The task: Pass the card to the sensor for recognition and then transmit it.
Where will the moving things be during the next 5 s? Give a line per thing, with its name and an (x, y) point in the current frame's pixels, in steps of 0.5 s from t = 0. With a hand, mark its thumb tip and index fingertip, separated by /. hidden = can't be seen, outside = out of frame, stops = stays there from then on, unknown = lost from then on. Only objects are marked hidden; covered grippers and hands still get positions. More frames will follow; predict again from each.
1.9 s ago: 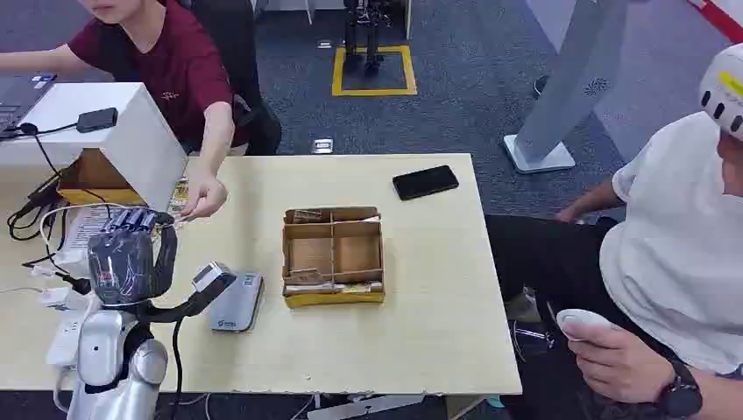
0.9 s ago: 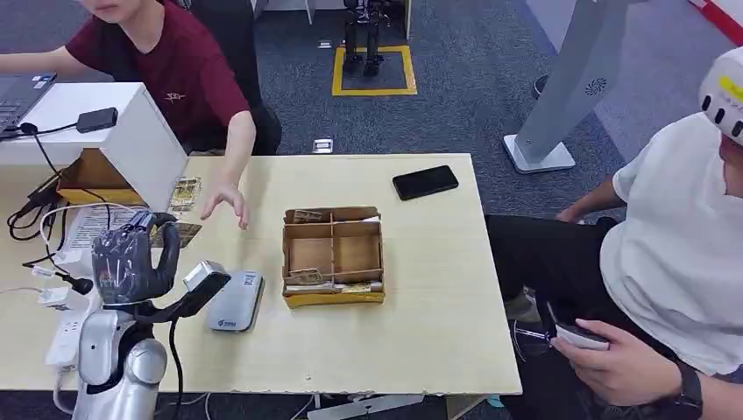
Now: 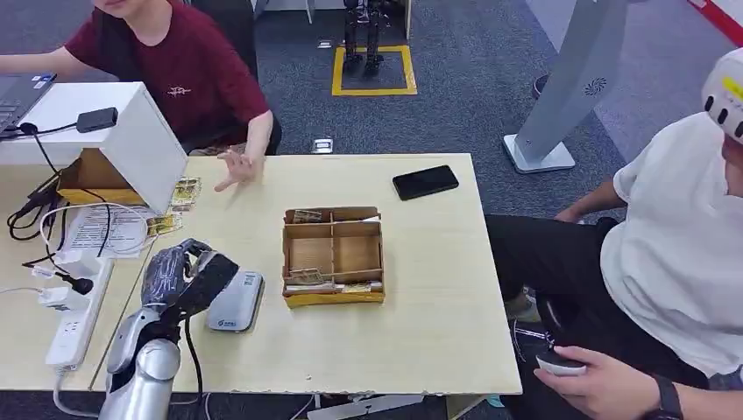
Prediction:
translucent yellow printed card: (209, 265) hidden hidden (219, 290) (220, 290) (219, 284) (218, 277) (221, 288) (227, 311) (233, 316) (239, 303)
gray card reader: (236, 302) (236, 302) (236, 302) (251, 305) stops
robot hand: (204, 253)/(201, 248) (203, 258)/(200, 252) (195, 269)/(192, 262) (204, 280)/(199, 272) (208, 282)/(202, 274) (206, 276)/(199, 269) (203, 270)/(195, 263) (208, 279)/(200, 273) (217, 300)/(212, 292) (224, 304)/(219, 296) (232, 292)/(226, 284)
human hand on the left: (216, 190)/(221, 157) (218, 194)/(223, 171) (217, 191)/(223, 173) (218, 190)/(224, 177) (219, 191)/(226, 181) (220, 193)/(230, 186) (220, 194)/(234, 192) (221, 196)/(236, 195) stops
human hand on the right: (555, 349)/(535, 371) (550, 363)/(532, 389) (558, 348)/(536, 368) (560, 342)/(536, 362) (564, 341)/(539, 360) (571, 335)/(545, 352) (578, 327)/(552, 342) (578, 321)/(552, 336) (573, 316)/(548, 332) (564, 308)/(539, 324) (548, 304)/(526, 320)

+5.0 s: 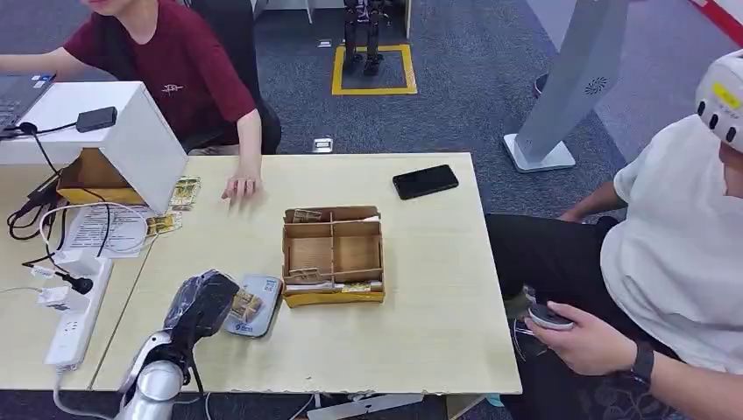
translucent yellow printed card: (239, 303) (246, 296) (253, 301) (251, 304) (234, 249) (202, 189) (185, 172) (180, 173) (182, 175) (193, 178) (204, 181)
robot hand: (232, 292)/(226, 284) (236, 286)/(230, 276) (242, 290)/(238, 279) (241, 291)/(236, 281) (215, 238)/(214, 232) (180, 181)/(178, 175) (169, 170)/(160, 160) (167, 172)/(154, 158) (183, 194)/(171, 170) (226, 244)/(221, 203) (269, 294)/(270, 236)
human hand on the left: (222, 197)/(238, 201) (223, 197)/(238, 200) (223, 197)/(238, 200) (223, 197)/(238, 200) (226, 192)/(240, 198) (229, 167)/(245, 179) (192, 155)/(222, 168) (192, 163)/(205, 170) (196, 169)/(199, 173) (205, 171)/(210, 175) (215, 172)/(220, 177)
human hand on the right: (548, 304)/(526, 320) (541, 317)/(521, 334) (541, 325)/(521, 343) (582, 298)/(544, 307) (562, 277)/(526, 286) (512, 276)/(486, 291) (503, 284)/(479, 302) (517, 281)/(487, 301) (541, 277)/(510, 295) (580, 272)/(556, 281) (620, 267)/(602, 267)

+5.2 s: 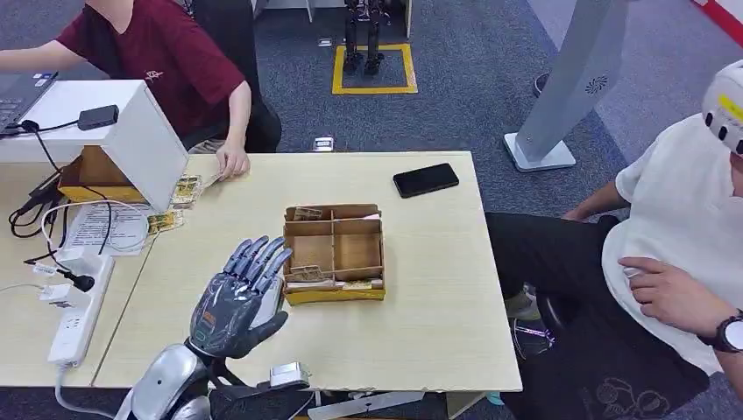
robot hand: (286, 314)/(290, 249) (286, 330)/(307, 274) (287, 321)/(305, 263) (294, 321)/(307, 260) (309, 321)/(320, 257) (308, 319)/(318, 255) (300, 317)/(309, 252) (292, 315)/(300, 249) (297, 310)/(304, 244) (304, 306)/(309, 238) (307, 303)/(312, 236)
human hand on the right: (636, 265)/(620, 261) (616, 265)/(593, 264) (607, 260)/(583, 260) (595, 257)/(569, 257) (585, 256)/(559, 257) (578, 258)/(553, 260) (580, 255)/(554, 258) (581, 249)/(555, 251) (577, 236)/(551, 237) (570, 236)/(544, 237) (563, 240)/(536, 241)

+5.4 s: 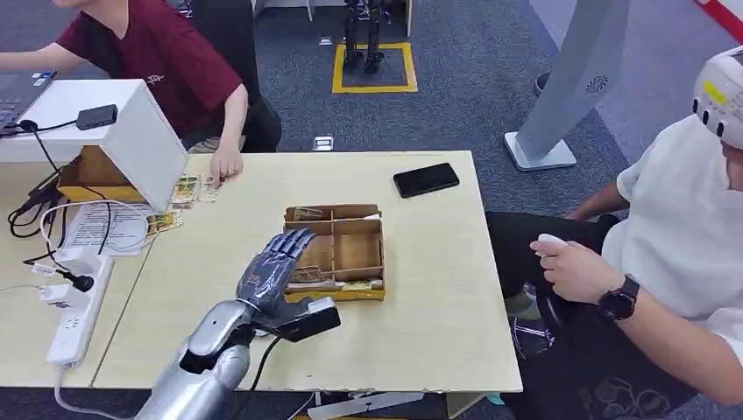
robot hand: (310, 301)/(315, 233) (309, 302)/(313, 237) (308, 301)/(311, 234) (309, 298)/(312, 232) (311, 296)/(313, 230) (318, 291)/(322, 226) (322, 290)/(324, 225) (320, 289)/(322, 225) (320, 289)/(321, 225) (319, 286)/(321, 227) (318, 278)/(322, 243)
human hand on the right: (557, 244)/(531, 245) (557, 242)/(531, 244) (560, 237)/(533, 239) (557, 232)/(530, 234) (554, 227)/(527, 229) (551, 226)/(526, 229) (548, 232)/(521, 234) (548, 233)/(521, 236) (547, 234)/(519, 237) (547, 235)/(521, 237) (548, 237)/(523, 241)

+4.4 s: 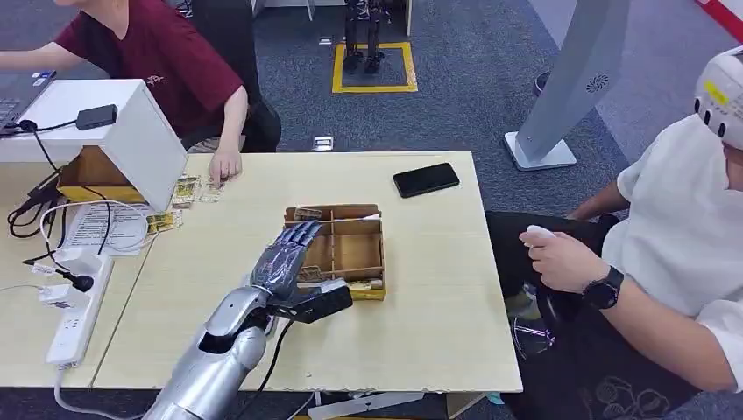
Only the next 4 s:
robot hand: (319, 288)/(320, 224) (319, 279)/(322, 240) (318, 272)/(322, 254) (318, 268)/(320, 257) (317, 254)/(318, 247) (314, 233)/(315, 227) (311, 228)/(311, 221) (277, 181)/(276, 173) (253, 166)/(251, 157)
human hand on the left: (210, 178)/(216, 184) (210, 178)/(217, 185) (210, 179)/(217, 186) (210, 179)/(217, 186) (210, 179)/(217, 185) (218, 174)/(225, 180) (238, 162)/(243, 167) (253, 157)/(265, 164) (246, 166)/(257, 175)
human hand on the right: (547, 234)/(520, 237) (547, 236)/(523, 241) (551, 235)/(528, 240) (565, 218)/(542, 224) (576, 208)/(553, 214) (566, 210)/(542, 218) (531, 218)/(505, 229) (521, 230)/(492, 243) (519, 236)/(490, 250)

